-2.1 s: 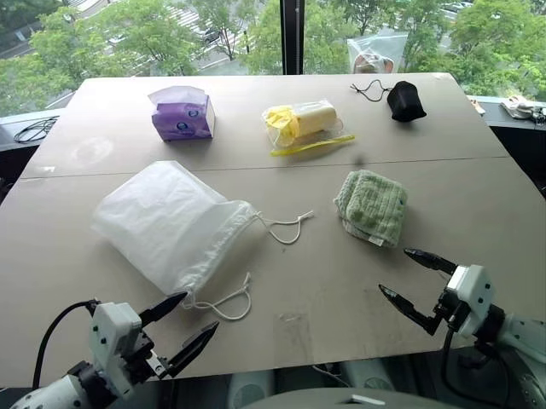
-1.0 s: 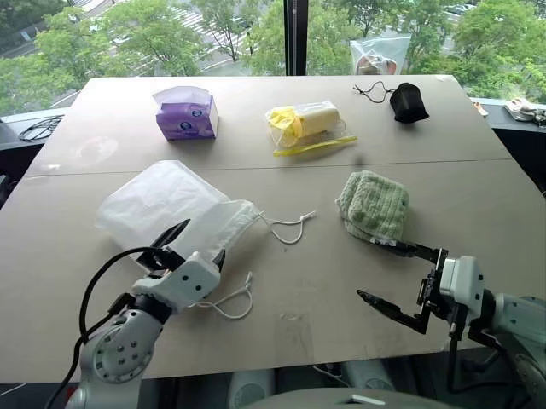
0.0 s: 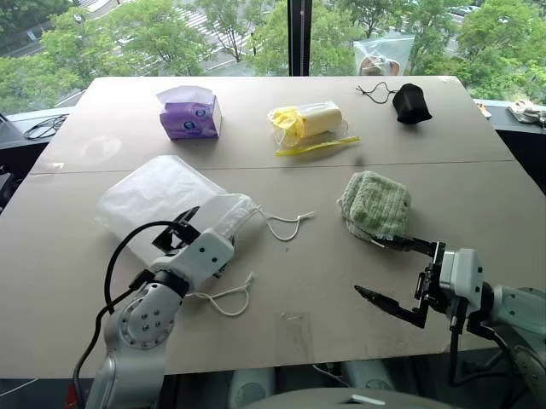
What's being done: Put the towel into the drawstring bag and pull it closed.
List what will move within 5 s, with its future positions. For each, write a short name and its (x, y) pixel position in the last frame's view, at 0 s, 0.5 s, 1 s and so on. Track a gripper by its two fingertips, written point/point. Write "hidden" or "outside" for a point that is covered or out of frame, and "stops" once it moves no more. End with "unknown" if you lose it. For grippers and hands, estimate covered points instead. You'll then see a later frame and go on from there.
white drawstring bag: (174, 219) (173, 219) (169, 217) (159, 207) (168, 192) (210, 181) (222, 179) (229, 184) (244, 170) (235, 158) (215, 132)
green folded towel: (375, 208) (375, 208) (375, 208) (375, 208) (375, 208) (371, 208) (358, 211) (319, 218) (281, 224) (285, 213) (276, 190)
left gripper: (200, 206)/(233, 237) (192, 209)/(227, 239) (190, 218)/(217, 241) (194, 219)/(200, 223) (196, 196)/(199, 198) (225, 173)/(226, 175) (244, 168)/(246, 170) (255, 181)/(258, 184) (273, 186)/(276, 189) (260, 217)/(263, 220) (282, 209)/(284, 211)
right gripper: (371, 237)/(354, 286) (371, 237)/(354, 286) (371, 237)/(355, 285) (371, 230)/(353, 275) (374, 211)/(353, 245) (397, 190)/(373, 205) (375, 209)/(372, 212) (332, 211)/(331, 214) (289, 215)/(288, 219) (289, 201)/(288, 205) (287, 180)/(286, 184)

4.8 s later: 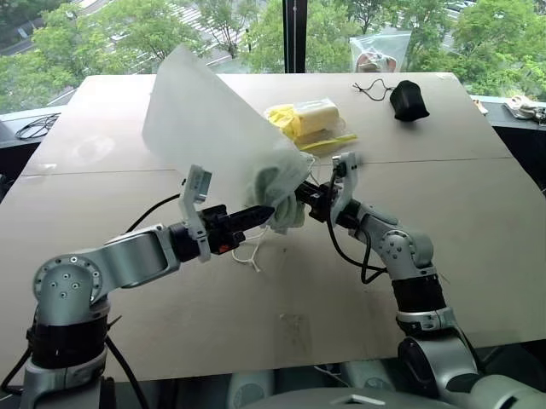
white drawstring bag: (218, 135) (212, 128) (255, 170) (270, 155) (260, 164) (259, 165) (245, 171) (227, 170) (214, 182) (216, 190) (223, 212)
green folded towel: (276, 197) (277, 181) (298, 226) (283, 187) (285, 195) (282, 195) (276, 192) (276, 183) (258, 188) (251, 187) (242, 202)
left gripper: (273, 207)/(276, 210) (294, 211)/(297, 214) (289, 220)/(292, 223) (294, 235)/(297, 238) (255, 206)/(271, 217) (264, 195)/(276, 206) (275, 200)/(280, 204) (278, 216)/(281, 219) (276, 216)/(279, 218) (280, 221)/(282, 224) (288, 238)/(290, 241)
right gripper: (288, 183)/(287, 187) (286, 176)/(284, 180) (296, 215)/(294, 218) (299, 176)/(297, 179) (295, 188)/(293, 191) (288, 192)/(286, 195) (278, 197)/(276, 200) (278, 194)/(277, 198) (262, 197)/(260, 200) (256, 197)/(254, 201) (246, 207)/(244, 211)

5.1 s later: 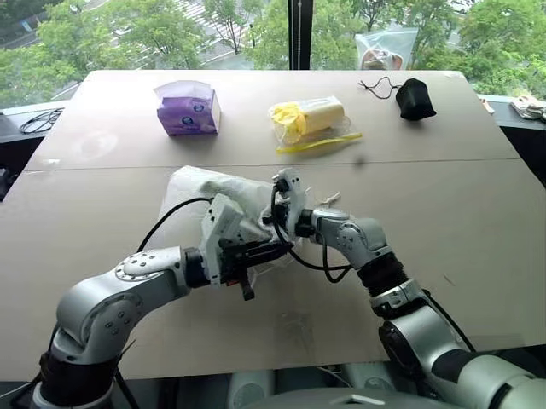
white drawstring bag: (224, 219) (299, 189) (307, 175) (307, 172) (309, 178) (305, 190) (306, 193) (303, 193) (294, 197) (286, 199) (288, 186)
green folded towel: (240, 207) (305, 201) (310, 185) (308, 180) (309, 184) (307, 189) (309, 190) (306, 189) (300, 188) (293, 191) (298, 184)
left gripper: (290, 243)/(293, 245) (275, 206)/(279, 211) (292, 175)/(298, 180) (274, 169)/(279, 172) (268, 157)/(284, 178) (236, 197)/(258, 218) (263, 220)/(273, 229) (254, 207)/(258, 210) (220, 190)/(224, 192) (229, 181)/(232, 184) (199, 132)/(203, 135)
right gripper: (243, 210)/(241, 215) (331, 212)/(316, 237) (294, 181)/(273, 213) (328, 203)/(318, 245) (353, 216)/(333, 237) (352, 217)/(346, 224) (364, 226)/(362, 230) (391, 222)/(387, 225) (355, 215)/(346, 247) (333, 233)/(330, 253) (349, 198)/(347, 205)

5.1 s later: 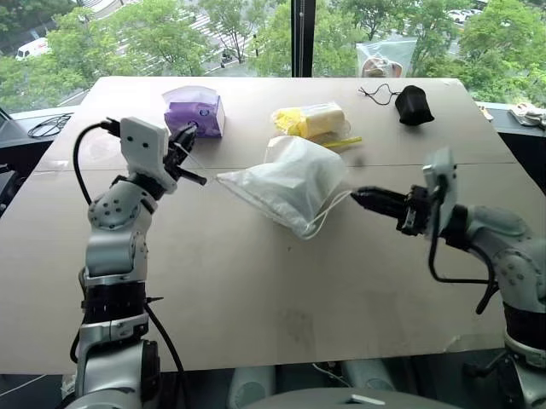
white drawstring bag: (288, 184) (291, 130) (255, 173) (240, 206) (248, 199) (257, 192) (262, 193) (264, 198) (254, 199) (255, 192) (271, 166)
green folded towel: (299, 182) (293, 171) (286, 196) (273, 216) (278, 200) (283, 183) (278, 175) (274, 175) (269, 176) (270, 174) (281, 171)
left gripper: (193, 123)/(197, 125) (115, 61)/(120, 63) (125, 57)/(131, 59) (191, 41)/(196, 43) (200, 90)/(204, 93) (208, 140)/(211, 142) (219, 201)/(221, 204) (268, 211)/(270, 215) (262, 179)/(265, 182) (250, 161)/(252, 164) (185, 111)/(189, 113)
right gripper: (352, 191)/(351, 195) (522, 30)/(518, 34) outside (324, 220)/(315, 253) (332, 213)/(320, 242) (340, 206)/(326, 231) (329, 226)/(315, 251) (318, 242)/(303, 266) (292, 255)/(279, 273) (279, 253)/(277, 256) (330, 147)/(328, 150)

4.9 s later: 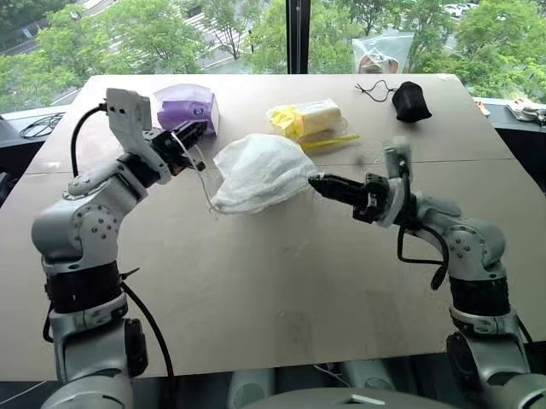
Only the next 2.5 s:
white drawstring bag: (263, 173) (305, 138) (305, 97) (251, 195) (273, 194) (299, 192)
green folded towel: (273, 166) (315, 190) (303, 121) (272, 184) (290, 185) (321, 187)
left gripper: (204, 121)/(207, 124) (111, 72)/(116, 72) (75, 82)/(81, 83) (166, 138)/(170, 140) (225, 206)/(234, 212) (235, 200)/(257, 210)
right gripper: (310, 177)/(308, 181) (413, 27)/(409, 30) (493, 0)/(487, 0) (366, 160)/(363, 163) (337, 218)/(332, 225) (348, 206)/(339, 218)

